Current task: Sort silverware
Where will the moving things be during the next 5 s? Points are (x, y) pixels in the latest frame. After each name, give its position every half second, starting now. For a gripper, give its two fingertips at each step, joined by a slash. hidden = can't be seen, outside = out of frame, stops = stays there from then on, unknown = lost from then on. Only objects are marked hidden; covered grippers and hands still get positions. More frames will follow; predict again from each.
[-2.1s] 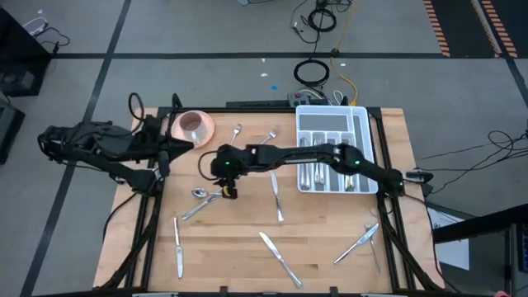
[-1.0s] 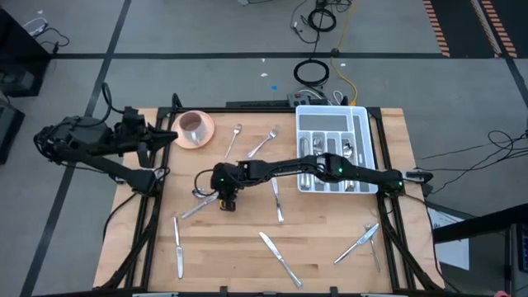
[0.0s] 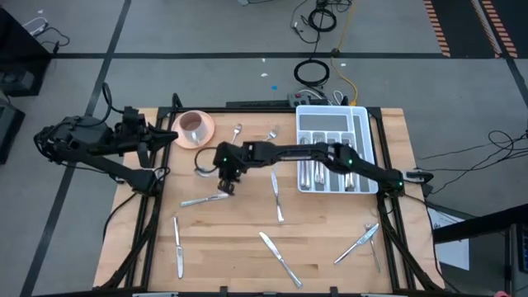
silver spoon: (220, 172) (247, 156) (281, 152) (313, 154) (342, 158) (347, 163) stops
robot's left gripper: (180, 134)/(181, 136) (180, 133)/(181, 134) (180, 134)/(181, 136) (180, 132)/(181, 134) (180, 131)/(180, 132) (180, 131)/(180, 132) (179, 129)/(180, 131) (186, 137)/(187, 139) (196, 166)/(200, 174) (190, 186)/(194, 194) (193, 196)/(196, 204)
robot's right gripper: (219, 176)/(219, 176) (249, 156)/(249, 156) (267, 159)/(267, 159) (316, 149)/(316, 149) (341, 157)/(341, 157) (348, 164)/(348, 164) (347, 167)/(347, 167) (342, 166)/(350, 166) (339, 161)/(349, 158) stops

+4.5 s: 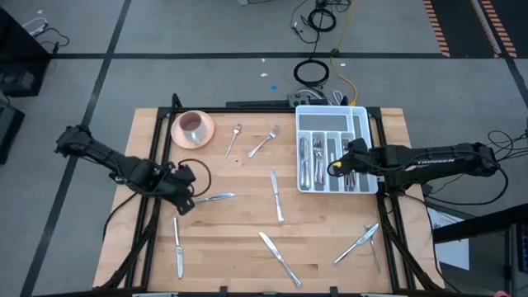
silver table knife: (208, 199) (208, 199) (208, 199) (208, 199) (208, 199) (208, 199) (210, 199) (227, 195) (232, 195) stops
robot's left gripper: (190, 186)/(194, 194) (193, 196)/(196, 204) (194, 198)/(197, 206) (193, 201)/(198, 207) (202, 196)/(207, 202) (198, 201)/(199, 207) (201, 200)/(201, 201) (225, 197)/(225, 197) (229, 186)/(229, 187) (230, 187)/(232, 196) (232, 191)/(234, 200)
robot's right gripper: (339, 161)/(349, 158) (339, 160)/(349, 157) (337, 160)/(347, 156) (337, 159)/(347, 156) (337, 160)/(347, 156) (337, 160)/(347, 156) (336, 160)/(346, 156) (336, 160)/(345, 156) (323, 163)/(331, 157) (312, 168)/(319, 160) (312, 168)/(319, 161)

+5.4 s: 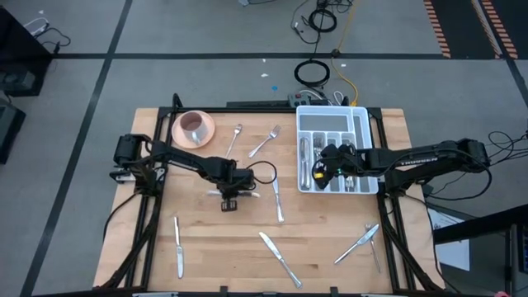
silver table knife: (233, 194) (235, 196) (243, 193) (251, 191) (251, 191) (251, 191) (251, 191) (252, 191) (246, 187) (257, 178) (268, 174)
silver table knife: (276, 196) (276, 196) (281, 199) (286, 201) stops
robot's left gripper: (231, 195)/(231, 198) (238, 194)/(238, 194) (253, 183)/(253, 183) (237, 168)/(238, 170) (215, 149)/(216, 151) (202, 143)/(203, 145) stops
robot's right gripper: (312, 169)/(319, 162) (311, 169)/(319, 162) (310, 168)/(317, 161) (290, 174)/(295, 162) (253, 183)/(254, 169) (243, 195)/(241, 182) (252, 196)/(252, 188) (254, 191)/(254, 191) (242, 187)/(242, 187) (260, 180)/(260, 180) (278, 173)/(278, 173)

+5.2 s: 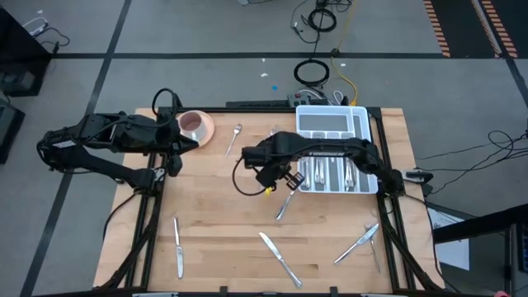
silver table knife: (271, 173) (279, 168) (285, 171) (320, 166) (315, 165) (310, 164) (307, 163) stops
robot's left gripper: (198, 143)/(199, 145) (198, 143)/(199, 145) (199, 141)/(199, 143) (199, 139)/(200, 141) (199, 133)/(200, 134) (200, 133)/(201, 135) (203, 135)/(204, 137) (204, 136)/(205, 138) (204, 136)/(205, 138) (209, 143)/(210, 145) (224, 140)/(225, 141)
robot's right gripper: (279, 170)/(279, 170) (281, 165)/(281, 165) (286, 170)/(286, 170) (325, 167)/(325, 167) (323, 160)/(323, 160) (314, 153)/(314, 153) (306, 162)/(306, 162) (304, 167)/(304, 167) (304, 165)/(303, 165) (307, 166)/(301, 164) (302, 159)/(298, 152)

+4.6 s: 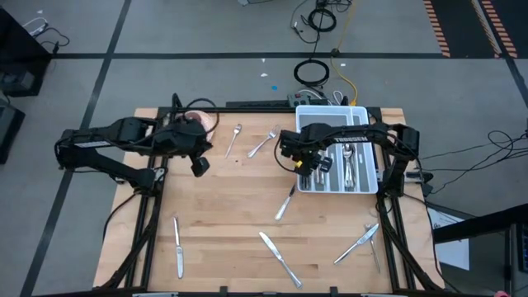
small silver fork: (233, 140) (233, 140) (233, 140) (233, 140) (233, 140) (233, 140) (233, 140) (233, 140) (233, 139) (237, 138) (251, 138)
robot's left gripper: (211, 144)/(212, 146) (228, 139)/(229, 140) (242, 147)/(243, 148) (244, 145)/(246, 147) (240, 138)/(246, 145) (229, 124)/(238, 129) (230, 133)/(239, 138) (232, 137)/(237, 139) (236, 137)/(236, 138) (236, 136)/(236, 136) (249, 134)/(249, 134)
robot's right gripper: (307, 166)/(300, 163) (302, 158)/(299, 150) (319, 150)/(318, 141) (326, 146)/(326, 137) (322, 147)/(322, 138) (321, 147)/(322, 138) (320, 146)/(321, 137) (320, 146)/(321, 137) (320, 146)/(321, 137) (321, 147)/(323, 138) (324, 149)/(325, 140)

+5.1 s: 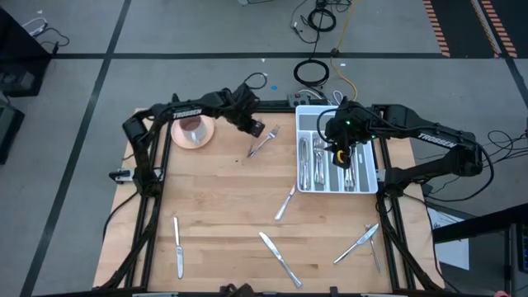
small silver fork: (254, 138) (269, 145) (284, 152) (296, 159) (297, 165) (299, 162) (310, 157) (326, 155) (317, 151) (306, 149) (303, 150)
robot's left gripper: (256, 133)/(256, 133) (285, 134)/(285, 134) (292, 137)/(292, 137) (299, 150)/(299, 150) (301, 162)/(301, 162) (303, 155)/(303, 155) (304, 147)/(304, 147) (290, 142)/(292, 145) (273, 148)/(276, 151) (251, 147)/(253, 151) (232, 142)/(234, 147)
robot's right gripper: (325, 149)/(326, 141) (336, 150)/(340, 142) (312, 138)/(316, 131) (297, 148)/(301, 143) (305, 145)/(307, 138) (304, 149)/(305, 142) (300, 139)/(301, 138) (317, 141)/(317, 141) (323, 145)/(323, 145) (316, 144)/(316, 144) (316, 142)/(316, 142)

